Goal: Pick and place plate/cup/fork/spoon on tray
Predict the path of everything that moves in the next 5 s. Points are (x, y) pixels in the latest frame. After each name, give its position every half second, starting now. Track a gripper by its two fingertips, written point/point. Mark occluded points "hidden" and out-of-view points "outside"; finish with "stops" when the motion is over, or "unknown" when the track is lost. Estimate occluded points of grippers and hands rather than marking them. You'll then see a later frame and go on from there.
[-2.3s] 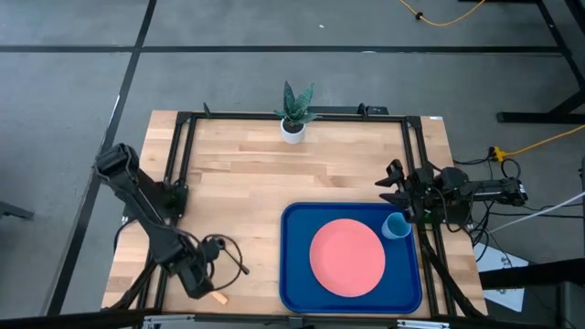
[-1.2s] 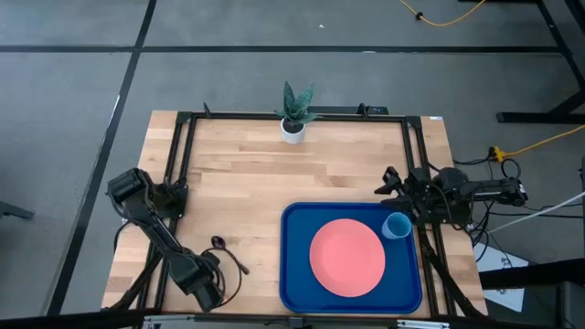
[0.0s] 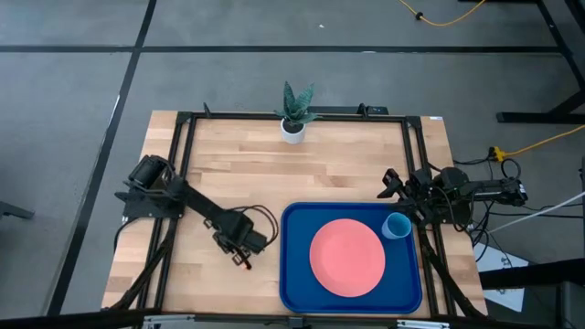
fork with wooden handle: (230, 246) (239, 240) (248, 237) (250, 239) hidden (263, 242) stops
dark metal spoon: (237, 249) (244, 246) (252, 244) (255, 244) hidden (271, 241) stops
robot's left gripper: (227, 241)/(228, 242) (234, 234)/(235, 235) (248, 231)/(249, 232) (247, 244)/(248, 245) (256, 252)/(256, 253) (230, 235)/(231, 235) (236, 203)/(236, 203) (242, 204)/(242, 204) (244, 202)/(244, 202) (238, 196)/(238, 196) (233, 191)/(233, 191)

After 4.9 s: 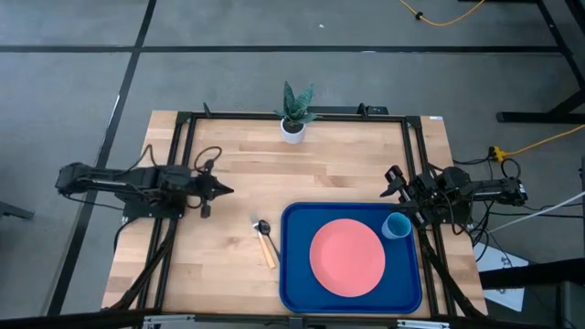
robot's right gripper: (387, 207)/(380, 196) (402, 185)/(398, 172) (366, 183)/(362, 170) (321, 190)/(319, 178) (296, 209)/(295, 199) (264, 226)/(264, 216) (254, 225)/(260, 215) (263, 234)/(271, 228) (260, 235)/(268, 228) (256, 237)/(264, 229) (264, 240)/(272, 233)

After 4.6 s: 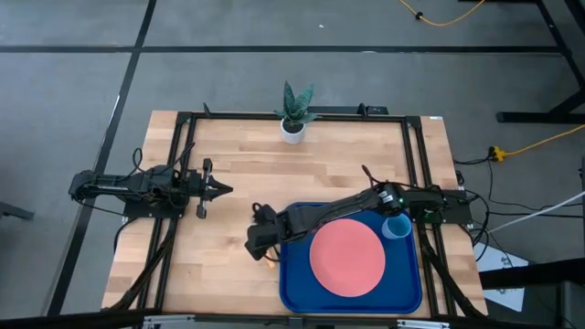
fork with wooden handle: (263, 242) (263, 242) (263, 242) (263, 242) (263, 242) (263, 242) (262, 241) (249, 256) (235, 271) stops
robot's right gripper: (261, 236)/(270, 230) (264, 241)/(272, 234) (264, 246)/(271, 238) (262, 245)/(268, 238) (259, 249)/(266, 242) (262, 250)/(268, 244) (263, 246)/(266, 245) (260, 238)/(262, 237) (278, 255)/(278, 255) (256, 250)/(258, 249) (250, 243)/(252, 240)

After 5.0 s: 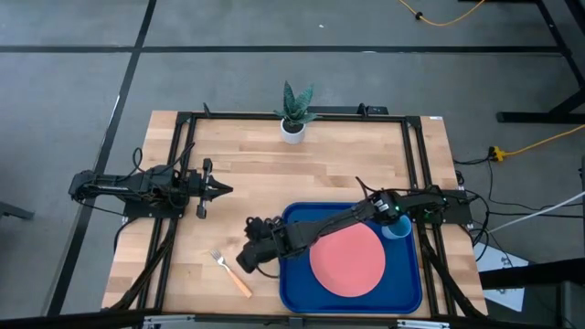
robot's left gripper: (233, 189)/(233, 190) (233, 189)/(233, 190) (233, 189)/(233, 190) (233, 189)/(233, 190) (233, 189)/(233, 189) (233, 185)/(233, 186) (233, 184)/(233, 185) (230, 182)/(230, 183) (230, 182)/(230, 183) (223, 172)/(223, 172) (246, 183)/(246, 184)
robot's right gripper: (250, 243)/(252, 240) (273, 222)/(274, 219) (301, 245)/(302, 242) (310, 237)/(311, 235) (324, 223)/(323, 220) (369, 206)/(368, 204) (367, 210)/(366, 208) (363, 206)/(362, 204) stops

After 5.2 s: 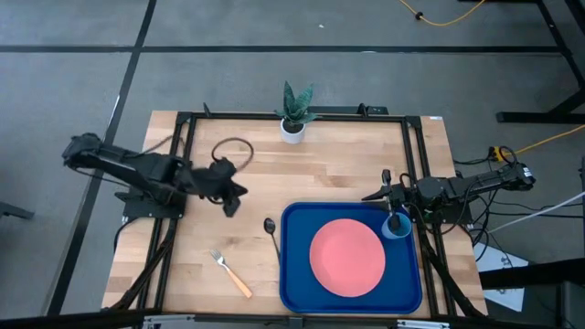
fork with wooden handle: (232, 274) (232, 274) (232, 274) (232, 274) (232, 274) (232, 274) (232, 274) (237, 267) (242, 264) stops
robot's left gripper: (248, 190)/(248, 190) (251, 217)/(251, 217) (249, 261)/(249, 261) (242, 269)/(243, 269) (225, 281)/(226, 281) (216, 271)/(217, 271) (224, 265)/(225, 265) (231, 250)/(231, 250) (238, 238)/(239, 238) (235, 230)/(236, 230) (249, 254)/(250, 255)

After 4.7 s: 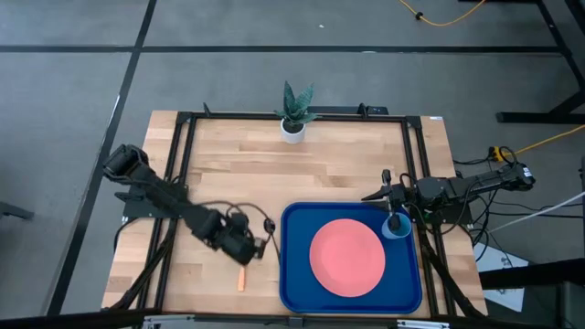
robot's left gripper: (248, 249)/(249, 249) (255, 244)/(256, 244) (255, 245)/(256, 245) (245, 271)/(253, 272) (239, 268)/(247, 269) (241, 255)/(249, 256) (241, 257)/(248, 259) (241, 257)/(249, 259) (241, 257)/(249, 259) (237, 258)/(243, 259) (241, 254)/(242, 254)

